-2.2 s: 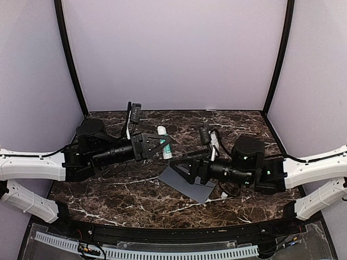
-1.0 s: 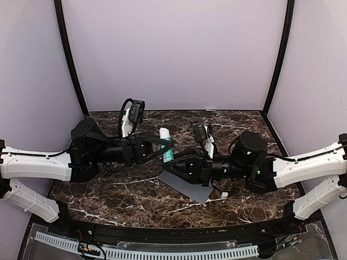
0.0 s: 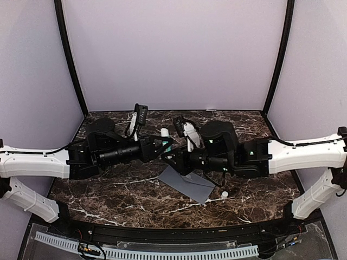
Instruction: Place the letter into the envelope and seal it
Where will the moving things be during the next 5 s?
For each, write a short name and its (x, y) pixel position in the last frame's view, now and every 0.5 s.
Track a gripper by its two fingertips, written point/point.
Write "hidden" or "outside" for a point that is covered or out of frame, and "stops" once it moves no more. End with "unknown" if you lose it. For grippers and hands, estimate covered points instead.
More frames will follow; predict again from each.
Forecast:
robot's left gripper: (170, 141)/(173, 142) (172, 142)/(175, 143) (174, 134)/(175, 134) (175, 135)/(174, 136) (176, 137)/(175, 138) (176, 136)/(175, 138) (170, 136)/(172, 137) (164, 139)/(167, 139) (162, 131)/(164, 131) (169, 136)/(168, 137) (168, 136)/(165, 138)
robot's right gripper: (163, 155)/(168, 153) (165, 155)/(176, 151) (184, 155)/(195, 147) (176, 162)/(178, 153) (171, 160)/(170, 154) (170, 157)/(170, 155) (165, 151)/(168, 150) (160, 153)/(166, 151) (175, 147)/(186, 142) (172, 157)/(171, 150) (163, 160)/(161, 156)

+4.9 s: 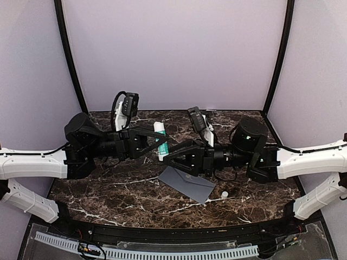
green and white glue stick: (161, 141) (161, 141) (158, 142) (155, 143) (156, 145) (154, 144) (152, 145) (152, 145) (153, 144) (153, 144) (153, 148)
robot's left gripper: (168, 136)/(165, 138) (168, 136)/(165, 138) (166, 138)/(168, 140) (157, 140)/(160, 140) (159, 142)/(161, 142) (158, 139)/(158, 140) (157, 139)/(155, 140) (157, 138)/(155, 140) (159, 141)/(158, 142) (156, 140)/(158, 140) (156, 145)/(159, 145)
robot's right gripper: (164, 160)/(162, 155) (161, 159)/(160, 157) (160, 156)/(163, 154) (153, 155)/(158, 153) (160, 148)/(176, 144) (167, 155)/(169, 150) (155, 161)/(156, 157) (154, 160)/(154, 158) (155, 159)/(156, 158) (151, 155)/(155, 154) (151, 159)/(158, 157)

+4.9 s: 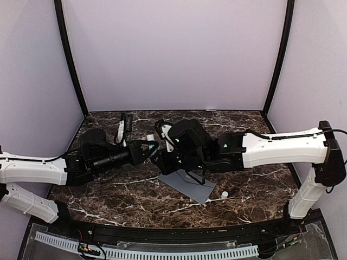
green and white glue stick: (153, 148) (149, 147) (156, 163) (161, 166) (163, 167) (163, 167) (166, 159) (167, 155) (168, 154) (166, 153) (164, 151)
robot's left gripper: (155, 145)/(158, 145) (152, 143)/(154, 143) (162, 159)/(161, 161) (167, 162)/(166, 165) (170, 163)/(168, 165) (170, 162)/(168, 165) (171, 163)/(168, 169) (172, 167)/(170, 171) (172, 165)/(171, 167) (172, 164)/(171, 167) (172, 162)/(171, 164)
robot's right gripper: (152, 159)/(156, 157) (166, 158)/(180, 151) (179, 145)/(184, 140) (161, 150)/(164, 145) (159, 151)/(161, 148) (157, 153)/(158, 151) (161, 146)/(162, 144) (164, 139)/(165, 137) stops

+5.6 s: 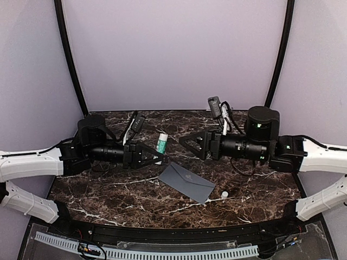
green and white glue stick: (161, 148) (159, 142) (160, 147) (160, 148) (161, 149) (165, 159) (172, 177) (172, 181) stops
small white cap: (224, 195) hidden hidden hidden hidden hidden (205, 167) (193, 172) (189, 174) (187, 174) (186, 174)
robot's left gripper: (162, 156)/(162, 157) (161, 151)/(162, 154) (159, 155)/(160, 158) (159, 155)/(160, 158) (159, 155)/(160, 158) (165, 164)/(165, 168) (171, 181)/(171, 186) (171, 184)/(171, 189) stops
robot's right gripper: (180, 139)/(191, 136) (213, 177)/(228, 175) (221, 195)/(234, 192) (220, 194)/(228, 192) (221, 194)/(226, 193) (217, 173)/(222, 173) (205, 164)/(207, 163) (194, 170)/(196, 169) (189, 172)/(191, 172) (188, 172)/(190, 171) (187, 172)/(188, 172)

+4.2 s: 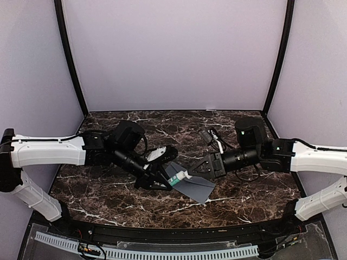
green and white glue stick: (172, 181) (172, 181) (172, 181) (172, 183) (171, 188) (168, 192) (164, 195) (163, 194) (171, 191) (179, 198) (182, 206)
small white cap: (188, 174) (187, 174) (185, 174) (184, 175) (181, 181) (177, 187) (171, 190) (170, 190) (179, 189) (186, 195) (185, 202)
robot's left gripper: (172, 184)/(171, 189) (172, 184)/(171, 189) (172, 184)/(171, 189) (172, 185)/(171, 190) (170, 191)/(169, 195) (167, 194)/(167, 198) (163, 198)/(162, 202) (160, 198)/(159, 202) (169, 178)/(167, 191) (147, 135)/(151, 145) (125, 119)/(135, 124)
robot's right gripper: (189, 173)/(190, 172) (188, 172)/(189, 171) (186, 172)/(188, 171) (185, 172)/(186, 172) (182, 180)/(184, 179) (177, 186)/(179, 185) (171, 190)/(173, 189) (168, 190)/(171, 189) (181, 189)/(184, 188) (188, 188)/(191, 186) (187, 206)/(191, 203)

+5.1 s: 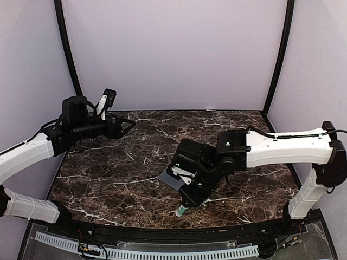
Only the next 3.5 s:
robot's left gripper: (124, 119)/(135, 123) (124, 119)/(135, 123) (125, 119)/(135, 124) (124, 121)/(135, 124) (126, 120)/(138, 120) (74, 128)/(88, 123) (67, 145)/(84, 142) (73, 144)/(89, 141)
robot's right gripper: (184, 205)/(189, 202) (183, 207)/(187, 203) (181, 209)/(189, 201) (169, 208)/(188, 191) (178, 144)/(200, 139) (245, 129)/(262, 133) (264, 137)/(281, 141) (270, 136)/(288, 140)

